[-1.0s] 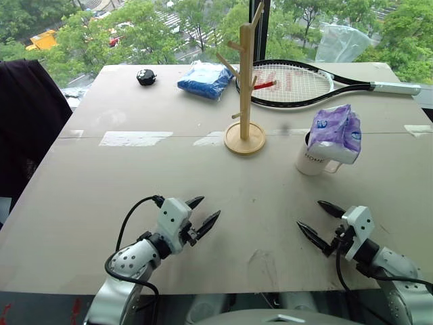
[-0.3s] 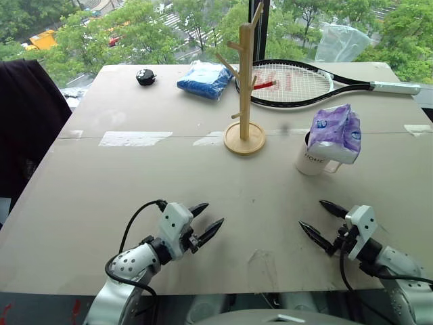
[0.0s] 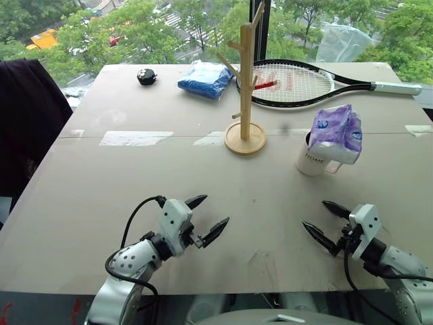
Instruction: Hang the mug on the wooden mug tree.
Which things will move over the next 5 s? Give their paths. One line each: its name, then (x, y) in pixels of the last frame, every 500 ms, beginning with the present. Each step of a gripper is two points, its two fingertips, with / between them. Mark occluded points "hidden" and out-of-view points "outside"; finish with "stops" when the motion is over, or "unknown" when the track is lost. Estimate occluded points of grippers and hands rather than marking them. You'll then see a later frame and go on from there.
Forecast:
purple tissue pack: (336, 135) (336, 135) (334, 134) (333, 129) (341, 117) (393, 146) (394, 169) (391, 173) stops
pale pink HOME mug: (317, 153) (317, 153) (316, 152) (315, 151) (316, 149) (316, 148) (316, 148) (316, 148) (315, 146) (312, 160) (295, 139)
left gripper: (208, 195)/(229, 217) (224, 172)/(243, 198) (243, 147)/(259, 181) (247, 140)/(263, 177) (251, 139)/(267, 176) (284, 140)/(301, 174) (292, 142)/(308, 176) (275, 148)/(290, 179) (273, 147)/(288, 179) (273, 146)/(288, 178) (255, 139)/(276, 165)
right gripper: (322, 201)/(302, 221) (348, 165)/(323, 189) (350, 127)/(325, 155) (336, 132)/(320, 151) (345, 127)/(332, 136) (391, 147)/(381, 153) (407, 145)/(378, 160) (342, 162)/(315, 173) (340, 158)/(325, 161) (334, 155)/(328, 159) (314, 126)/(309, 131)

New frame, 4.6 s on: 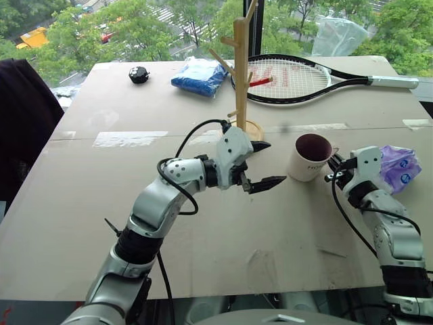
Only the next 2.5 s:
purple tissue pack: (391, 173) (388, 170) (385, 168) stops
pale pink HOME mug: (310, 157) (291, 135) (272, 113) (257, 101) (250, 110) (251, 110)
left gripper: (271, 144)/(287, 176) (251, 137)/(273, 162) (231, 131)/(260, 148) (219, 127)/(252, 140) (216, 129)/(249, 142) (206, 185)/(231, 200)
right gripper: (333, 152)/(327, 156) (309, 120)/(304, 125) (285, 88)/(282, 93) (269, 63)/(265, 75) (279, 42)/(268, 81) (309, 156)/(292, 177)

